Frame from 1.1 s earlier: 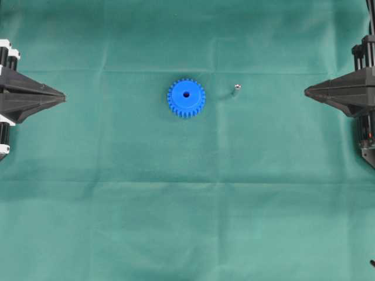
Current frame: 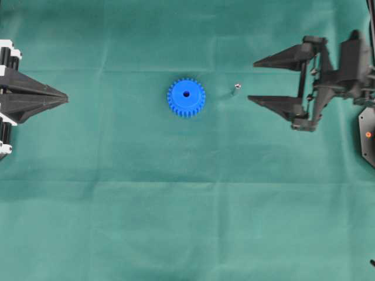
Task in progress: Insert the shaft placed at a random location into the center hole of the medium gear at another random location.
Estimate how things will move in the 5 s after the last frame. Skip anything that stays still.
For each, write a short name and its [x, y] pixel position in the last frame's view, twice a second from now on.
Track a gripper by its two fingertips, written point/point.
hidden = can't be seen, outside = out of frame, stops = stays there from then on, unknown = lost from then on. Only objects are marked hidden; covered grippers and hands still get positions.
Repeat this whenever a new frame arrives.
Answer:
small metal shaft: [236, 90] [236, 90] [236, 90] [236, 90] [236, 90] [240, 83] [239, 79] [226, 80] [208, 82] [191, 84] [185, 87]
right gripper: [253, 64]/[248, 97] [246, 70]/[239, 99] [239, 75]/[230, 100] [236, 79]/[231, 94] [234, 82]/[232, 88] [238, 74]/[236, 81] [237, 69]/[235, 77] [224, 71]/[222, 78] [206, 73]/[204, 80] [187, 76]/[185, 83] [180, 79]/[179, 86]

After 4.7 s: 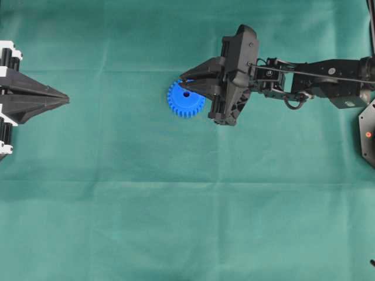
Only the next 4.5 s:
small metal shaft: [184, 84] [185, 88] [186, 92] stops
right gripper: [180, 77]/[178, 84] [181, 81]/[179, 88] [181, 84]/[179, 92] [182, 87]/[180, 94] [183, 86]/[180, 98] [183, 81]/[179, 100] [183, 69]/[176, 97] [193, 67]/[186, 96] [218, 68]/[211, 97] [242, 68]/[236, 98]

